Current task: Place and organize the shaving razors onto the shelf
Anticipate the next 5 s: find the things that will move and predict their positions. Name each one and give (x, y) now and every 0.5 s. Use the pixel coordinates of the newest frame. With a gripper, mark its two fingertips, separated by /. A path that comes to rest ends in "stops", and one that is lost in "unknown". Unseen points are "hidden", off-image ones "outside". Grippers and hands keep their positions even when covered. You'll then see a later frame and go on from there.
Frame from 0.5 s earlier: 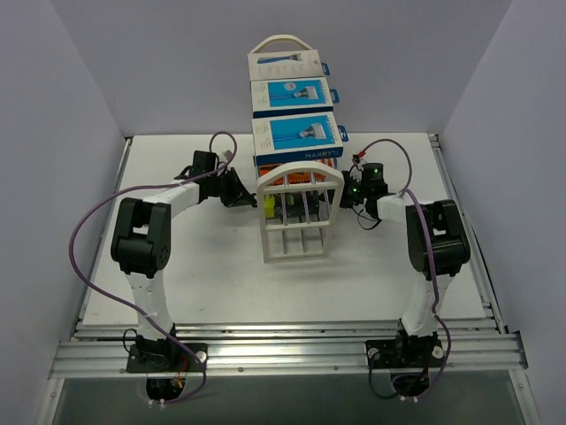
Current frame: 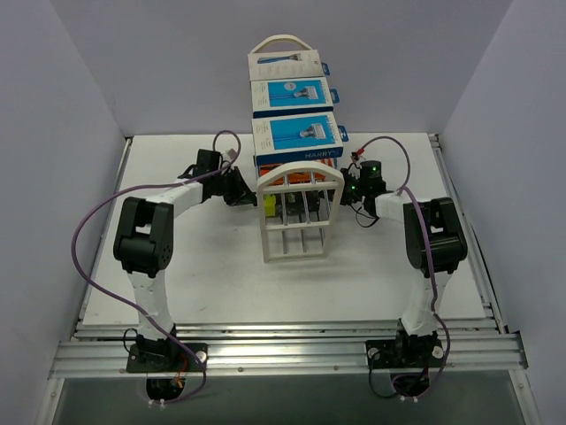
black and green razor box: (293, 204) (293, 198) (293, 192) stops
robot's left gripper: (259, 200)/(259, 200) (261, 197)/(261, 197) (263, 189)/(263, 189) (261, 184)/(261, 184) (260, 183)/(260, 183) (251, 187)/(254, 184) (244, 181)/(254, 174) (243, 187)/(251, 181) (244, 192)/(252, 186) (247, 192)/(255, 186) (250, 193)/(257, 187)
robot's right gripper: (318, 194)/(319, 195) (318, 189)/(320, 190) (319, 183)/(320, 184) (318, 182)/(319, 182) (317, 182)/(318, 182) (317, 183)/(323, 187) (333, 180)/(340, 185) (341, 187)/(347, 191) (344, 193)/(350, 196) stops

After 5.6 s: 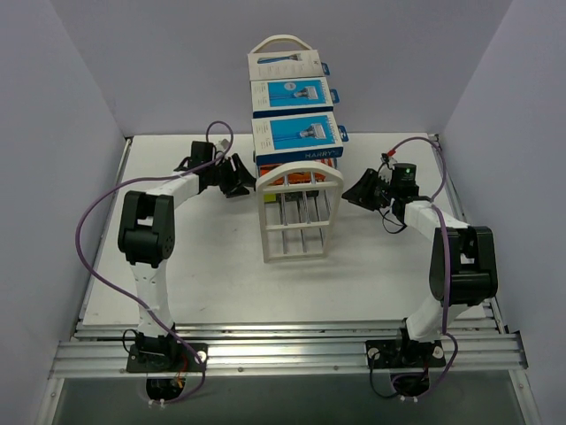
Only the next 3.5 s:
robot's left gripper: (249, 191)/(259, 184) (219, 177)/(236, 166) (197, 185)/(219, 180) (195, 203)/(219, 202) (192, 202)/(219, 204) (172, 202)/(202, 201) stops
robot's right gripper: (343, 196)/(349, 199) (345, 198)/(362, 207) (364, 184)/(388, 196) (376, 173)/(404, 187) (375, 173)/(408, 185) (375, 177)/(408, 188) (375, 180)/(407, 192) (375, 182)/(407, 193)

